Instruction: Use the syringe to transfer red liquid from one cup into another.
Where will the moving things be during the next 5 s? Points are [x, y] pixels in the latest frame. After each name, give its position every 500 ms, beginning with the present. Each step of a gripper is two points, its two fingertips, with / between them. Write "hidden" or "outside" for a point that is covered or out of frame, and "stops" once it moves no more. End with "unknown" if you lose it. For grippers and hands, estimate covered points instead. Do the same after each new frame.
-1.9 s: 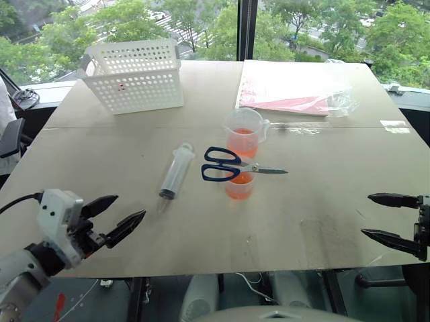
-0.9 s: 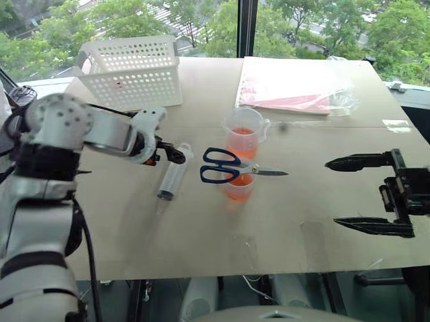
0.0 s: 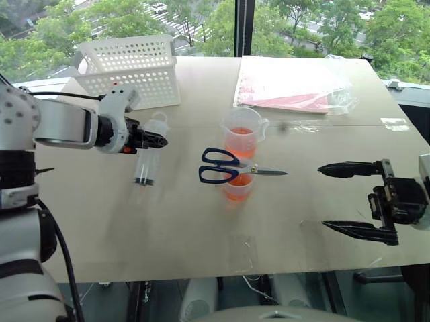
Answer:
clear plastic syringe: [150, 153] [188, 113] [170, 159] [164, 173] [169, 176] stops
blue-handled scissors: [239, 166] [239, 166] [239, 166] [239, 166] [239, 166] [239, 166] [239, 166] [239, 166] [239, 166] [239, 167] [238, 158]
left gripper: [161, 142]/[168, 143] [194, 97]/[201, 99] [176, 145]/[184, 147] [171, 159]/[178, 162] [160, 138]/[179, 149] [199, 138]/[200, 163] [217, 149]/[213, 163] [221, 151]/[215, 173] [223, 155]/[218, 173] [220, 158]/[217, 170] [216, 153]/[214, 164]
right gripper: [317, 170]/[321, 222] [312, 159]/[313, 209] [311, 168]/[313, 218] [301, 162]/[300, 210] [297, 160]/[295, 207] [305, 166]/[301, 212] [310, 174]/[304, 221] [312, 174]/[305, 221] stops

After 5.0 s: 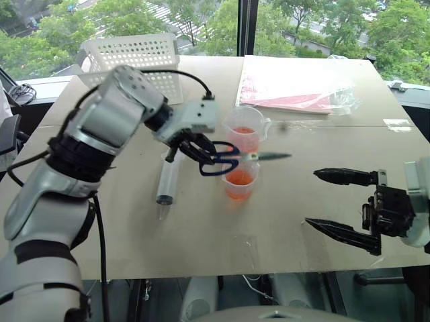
clear plastic syringe: [171, 177] [171, 177] [171, 177] [171, 177] [173, 140] [230, 98] [254, 97] [253, 104] [252, 105] [248, 105] [246, 103]
blue-handled scissors: [238, 158] [132, 146] [130, 157] stops
left gripper: [216, 153]/[214, 164] [120, 158]/[124, 162] [144, 135]/[150, 140] [175, 158]/[183, 162] [180, 125]/[188, 127] [232, 79]/[246, 87] [253, 78]/[269, 87] [251, 87]/[268, 95] [251, 89]/[267, 98] [247, 89]/[264, 97] [245, 88]/[262, 95]
right gripper: [313, 172]/[305, 219] [302, 161]/[296, 207] [300, 160]/[295, 205] [303, 163]/[298, 209] [307, 165]/[300, 211] [330, 103]/[306, 134] [325, 70]/[294, 93] [294, 67]/[270, 83] [270, 72]/[260, 78] [259, 71]/[256, 74] [257, 68]/[254, 71]

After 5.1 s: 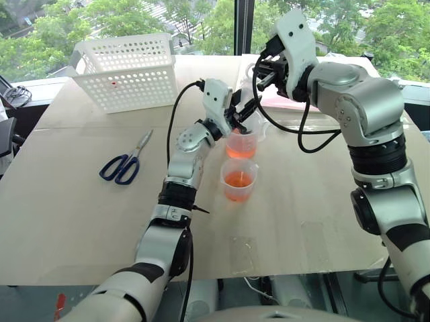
clear plastic syringe: [246, 103] [246, 100] [248, 100] [243, 91] [233, 82] [219, 50] [229, 97] [241, 135] [247, 144] [247, 144] [247, 149]
left gripper: [245, 88]/[262, 95] [244, 89]/[261, 96] [247, 91]/[264, 99] [239, 80]/[256, 87] [228, 70]/[246, 75] [212, 38]/[230, 35] [225, 83]/[244, 90] [237, 121]/[256, 137] [243, 130]/[262, 146] [243, 130]/[262, 145] [243, 135]/[261, 150]
right gripper: [256, 67]/[253, 70] [255, 62]/[251, 65] [269, 49]/[250, 66] [289, 99]/[272, 131] [329, 139]/[312, 168] [338, 147]/[321, 176] [328, 140]/[313, 173] [312, 121]/[296, 159] [269, 96]/[253, 113] [254, 103]/[249, 110] [247, 117]/[243, 125]

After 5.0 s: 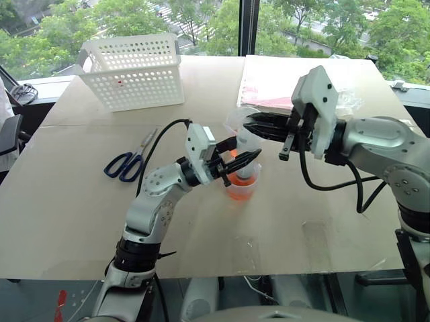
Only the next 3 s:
clear plastic syringe: [247, 149] [247, 148] [241, 117] [195, 129] [172, 150] [187, 162] [187, 162]
left gripper: [243, 135]/[261, 150] [243, 132]/[262, 146] [233, 99]/[258, 110] [195, 112]/[210, 118] [175, 135]/[185, 136] [170, 152]/[191, 148] [142, 156]/[165, 166]
right gripper: [247, 117]/[243, 125] [244, 115]/[241, 123] [267, 124]/[257, 161] [293, 156]/[286, 195] [311, 177]/[305, 221] [320, 181]/[312, 225] [343, 174]/[333, 209]

